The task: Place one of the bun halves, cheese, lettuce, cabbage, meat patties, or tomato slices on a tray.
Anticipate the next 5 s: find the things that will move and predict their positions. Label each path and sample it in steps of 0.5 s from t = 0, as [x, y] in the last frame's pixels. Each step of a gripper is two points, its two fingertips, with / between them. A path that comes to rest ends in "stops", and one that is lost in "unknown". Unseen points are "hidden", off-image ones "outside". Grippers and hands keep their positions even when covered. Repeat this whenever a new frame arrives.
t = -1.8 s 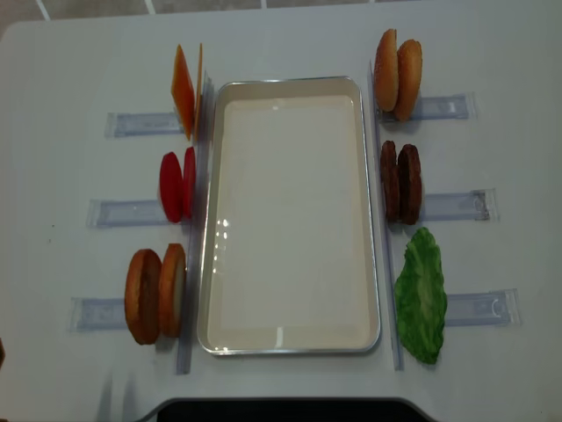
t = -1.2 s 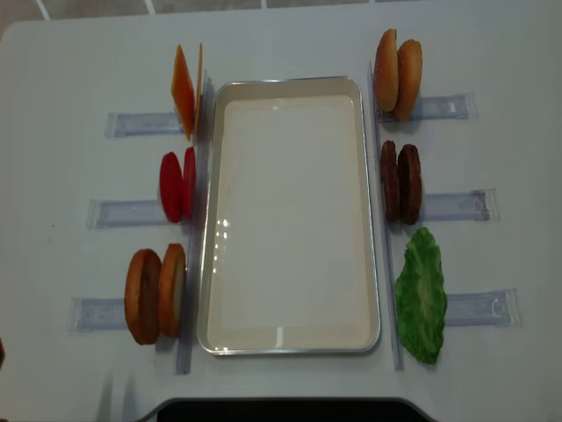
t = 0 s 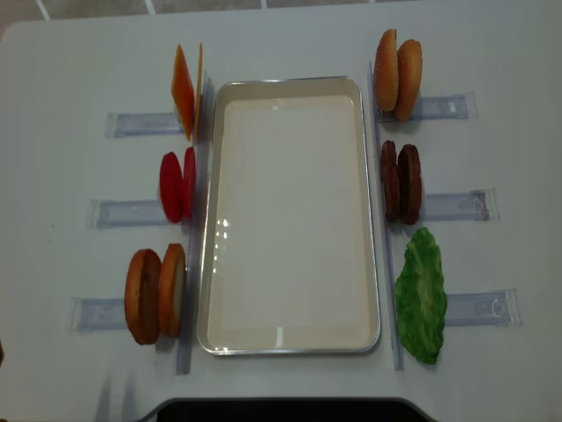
robot's left gripper: outside outside outside outside/[33, 270] [12, 271]/[59, 260] [65, 269]/[113, 262] [122, 279]/[170, 276] [142, 276]/[189, 274] [152, 280]/[197, 279] [149, 286]/[194, 286] [151, 286]/[196, 287]

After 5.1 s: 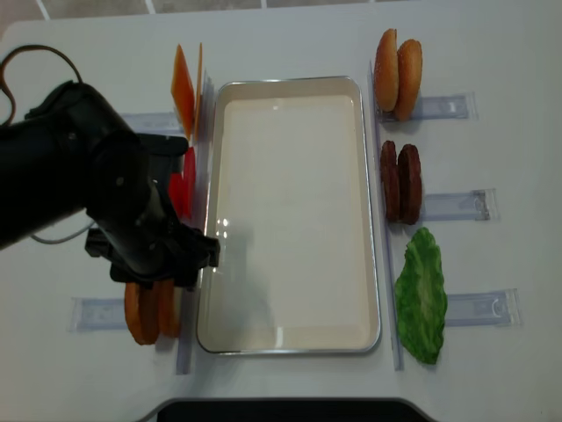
bun half with pale cut face: [172, 290] [172, 290] [171, 291] [167, 296] [164, 292] [147, 268] [169, 236] [223, 220] [243, 227] [264, 235] [283, 239]
robot's left gripper: [151, 286]/[195, 287] [151, 288]/[196, 290] [162, 289]/[185, 289] [159, 296]/[170, 296] [150, 291]/[162, 292] [133, 261]/[146, 260] [160, 235]/[173, 234] [227, 226]/[238, 224] [251, 241]/[261, 239] [274, 245]/[283, 243] [290, 238]/[299, 236]

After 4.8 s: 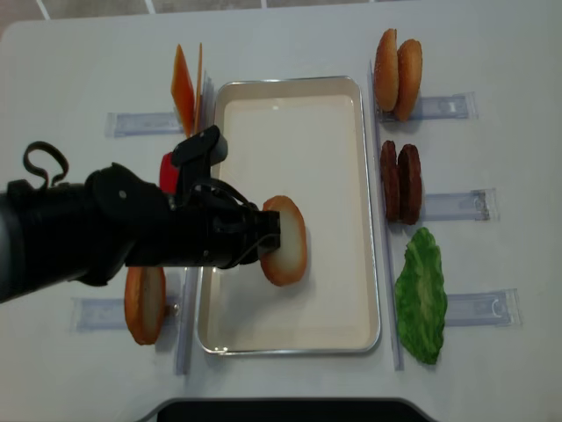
bun half with pale cut face: [283, 240] [284, 237] [285, 235] [286, 239] [286, 243] [281, 252] [277, 258] stops
robot's left gripper: [289, 242]/[298, 240] [286, 235]/[295, 233] [289, 244]/[297, 242] [292, 247]/[300, 244] [285, 255]/[308, 247] [263, 271]/[296, 262] [242, 273]/[278, 264] [232, 233]/[272, 234] [149, 213]/[194, 224] [88, 190]/[135, 192] [19, 173]/[69, 170]

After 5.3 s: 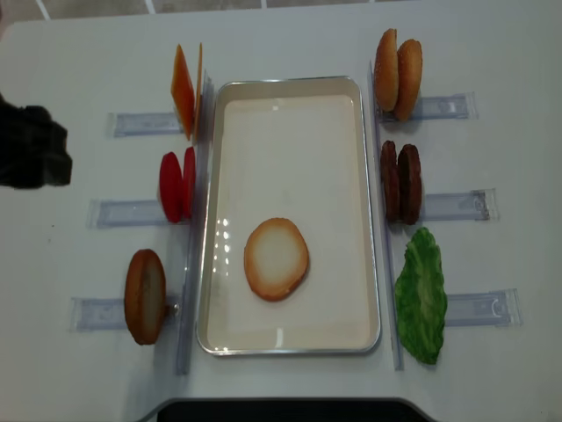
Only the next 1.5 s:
robot's left gripper: outside/[51, 197] outside outside/[3, 330] outside/[9, 335]

